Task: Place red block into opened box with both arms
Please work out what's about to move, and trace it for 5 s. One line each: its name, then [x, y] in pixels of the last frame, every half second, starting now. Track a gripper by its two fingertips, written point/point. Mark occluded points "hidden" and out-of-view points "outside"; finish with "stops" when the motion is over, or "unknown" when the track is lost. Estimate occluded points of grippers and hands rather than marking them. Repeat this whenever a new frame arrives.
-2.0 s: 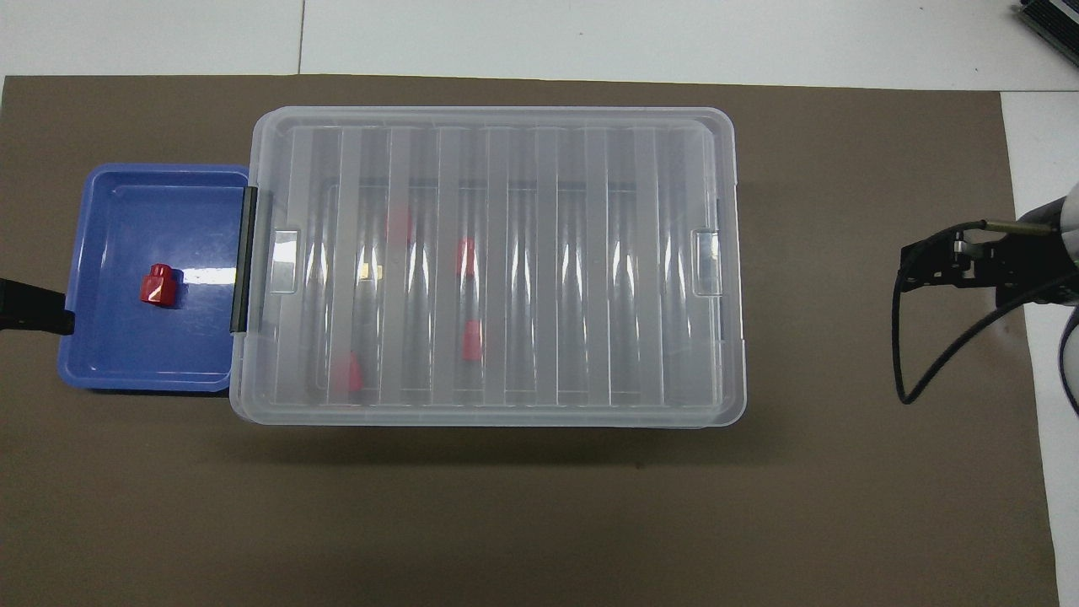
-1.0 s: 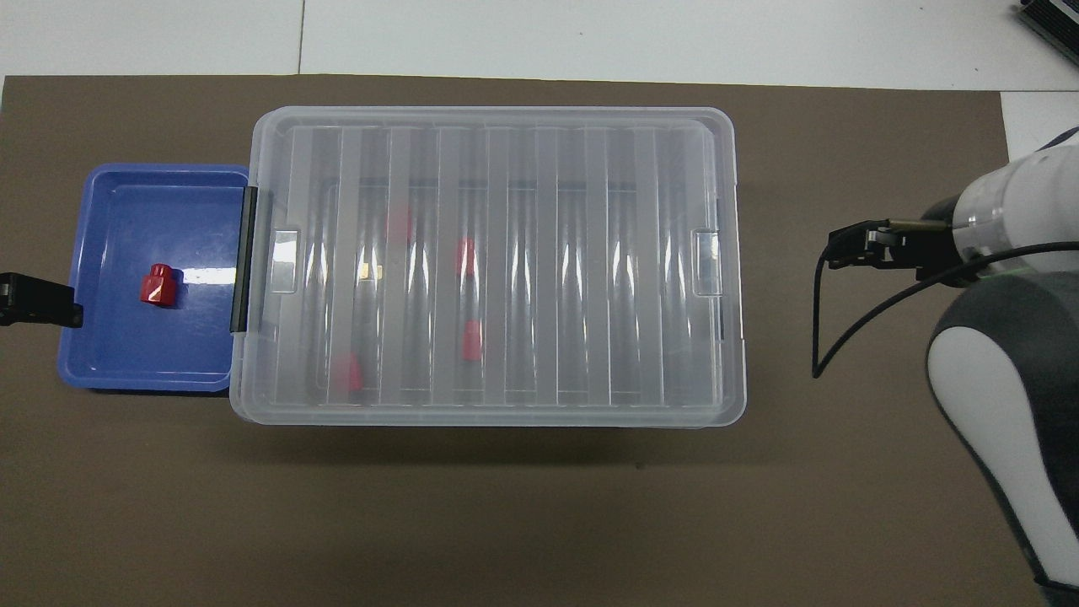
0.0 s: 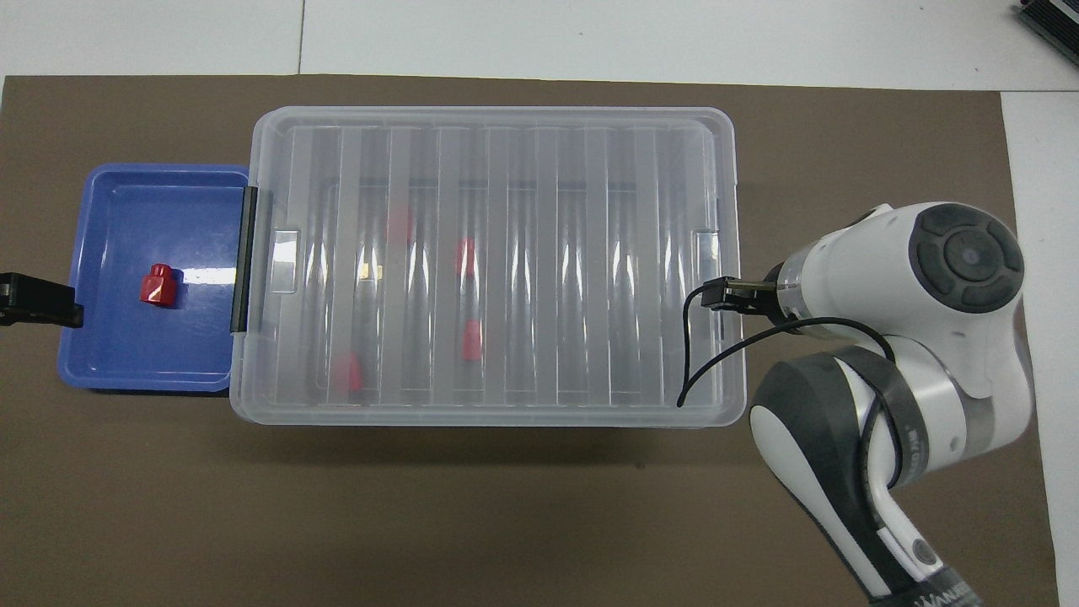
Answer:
clear ribbed plastic lid: [494, 265] [520, 265] [593, 265] [632, 266] [673, 268] stops
red block: [159, 287] [159, 287] [159, 287] [159, 287] [159, 287] [159, 287] [159, 287] [161, 288] [162, 288] [126, 265] [194, 227]
robot's left gripper: [68, 315]/outside [68, 315]/outside [68, 315]/outside [68, 309]/outside [118, 280]/[37, 290] [165, 268]/[98, 276] [178, 273]/[116, 282] [180, 273]/[134, 279] [172, 278]/[150, 281] [136, 254]/[113, 261] [192, 210]/[172, 230]
robot's right gripper: [790, 313]/[721, 303] [819, 317]/[750, 310] [896, 309]/[826, 311] [953, 305]/[884, 316] [973, 306]/[904, 318] [977, 302]/[908, 314] [987, 302]/[916, 314] [994, 295]/[921, 304] [952, 294]/[872, 285] [992, 280]/[903, 261] [1013, 283]/[922, 261]

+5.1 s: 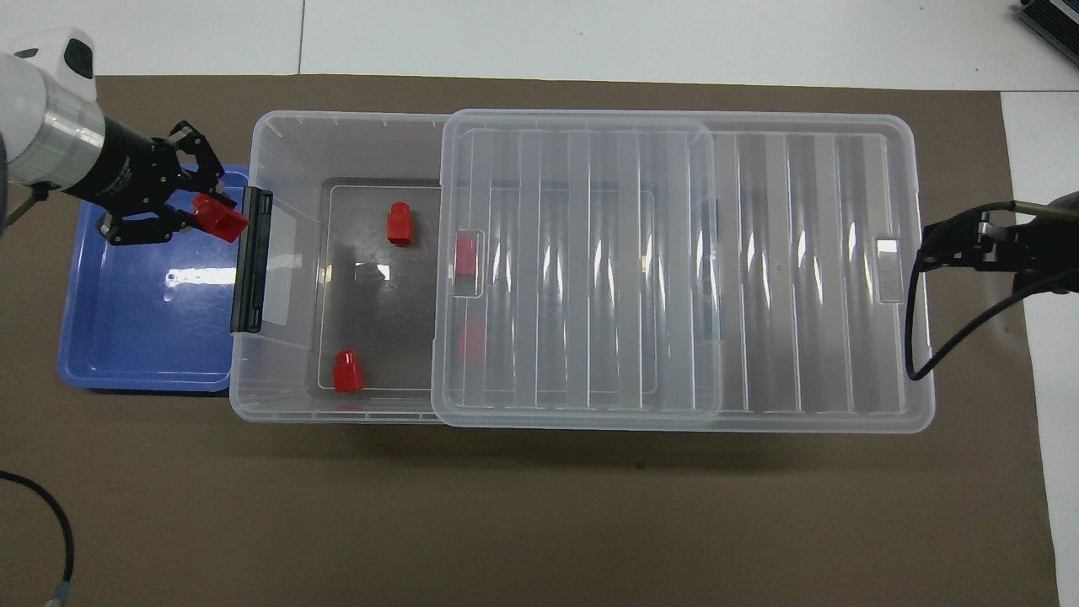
clear ribbed plastic lid: [679, 268] [679, 268] [679, 268] [679, 268] [679, 268] [679, 268] [679, 268] [644, 267] [591, 266] [510, 265] [499, 265]
red block: [218, 217] [334, 240] [366, 288] [391, 297] [399, 300] stops
robot's left gripper: [231, 197]/[214, 220] [335, 217]/[316, 236] [363, 272]/[341, 282] [394, 281]/[373, 288] [407, 285]/[385, 292] [418, 282]/[361, 300] [344, 270]/[271, 291] [132, 285]/[32, 295] [121, 301]/[20, 308] [109, 302]/[6, 310] [111, 304]/[9, 313]
robot's right gripper: [1015, 284]/[923, 262] [1017, 288]/[926, 266] [1015, 290]/[924, 267] [980, 283]/[934, 270] [962, 275]/[961, 275] [959, 261]/[958, 261] [945, 255]/[944, 255] [884, 248]/[883, 248] [806, 257]/[806, 257] [754, 261]/[753, 260] [742, 260]/[742, 260]

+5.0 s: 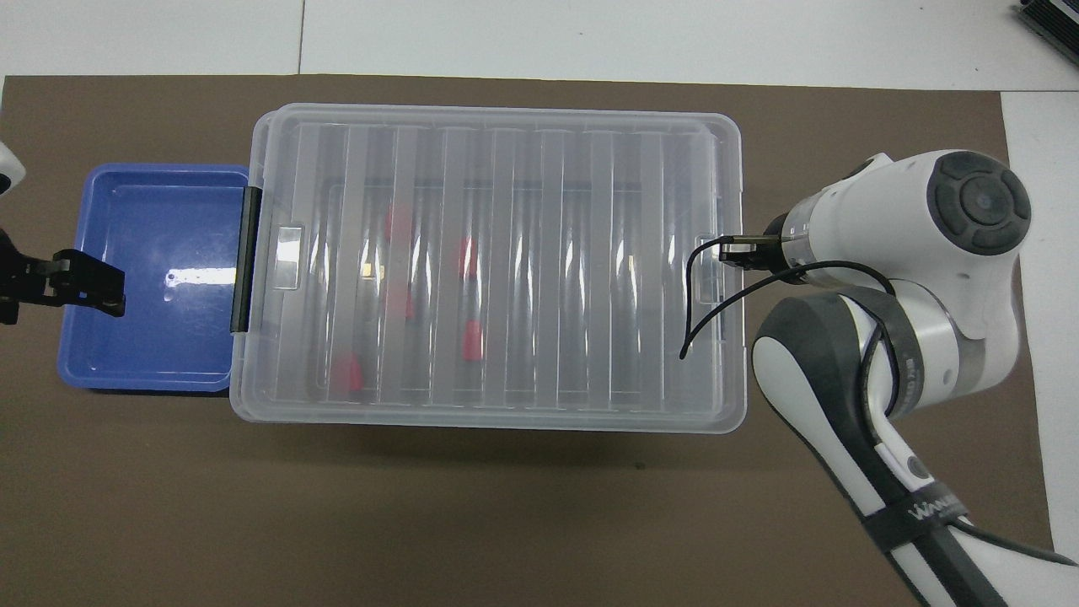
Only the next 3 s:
robot's right gripper: [743, 260]/[742, 260] [734, 259]/[734, 259] [830, 255]/[798, 249] [950, 262]/[871, 241] [1007, 280]/[917, 257] [1015, 300]/[921, 282] [1009, 302]/[916, 285]

